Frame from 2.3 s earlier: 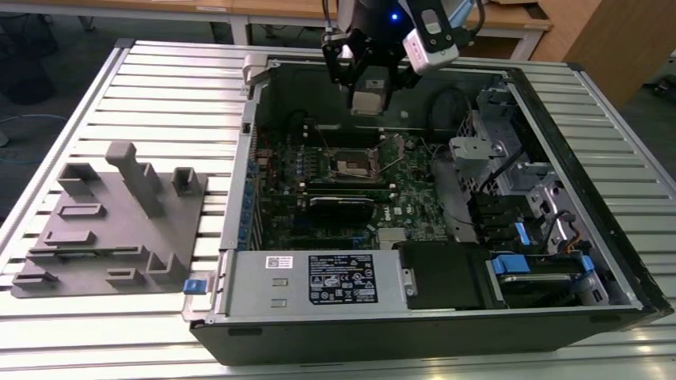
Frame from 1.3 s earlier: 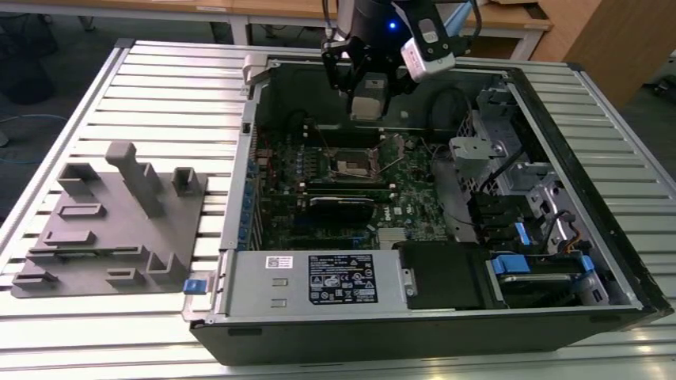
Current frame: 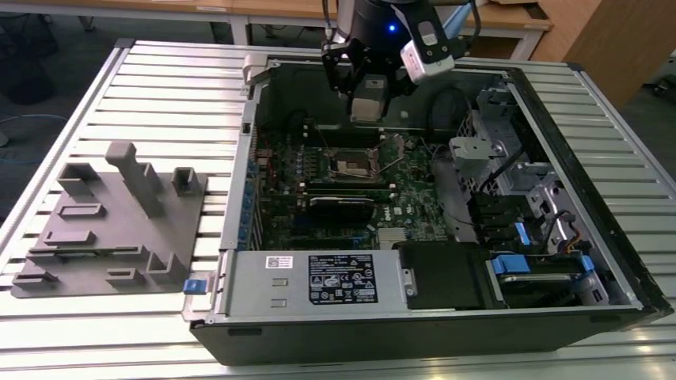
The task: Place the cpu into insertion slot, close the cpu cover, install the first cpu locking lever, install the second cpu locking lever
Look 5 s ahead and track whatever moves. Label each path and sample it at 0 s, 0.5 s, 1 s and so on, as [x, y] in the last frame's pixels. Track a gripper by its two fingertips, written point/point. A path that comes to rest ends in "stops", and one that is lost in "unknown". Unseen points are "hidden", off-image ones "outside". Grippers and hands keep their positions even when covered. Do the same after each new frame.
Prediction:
square silver CPU: [365, 110] [365, 110] [365, 110] [365, 110] [365, 113] [365, 117] [363, 121] [362, 125] [361, 129] [359, 132] [358, 136]
gripper: [380, 121]/[351, 121] [380, 122]/[351, 121] [380, 122]/[351, 121] [380, 122]/[351, 121] [380, 124]/[351, 123] [379, 128]/[351, 127] [378, 131]/[350, 131] [377, 135]/[349, 135] [375, 139]/[348, 138] [373, 142]/[346, 142] [372, 146]/[345, 146]

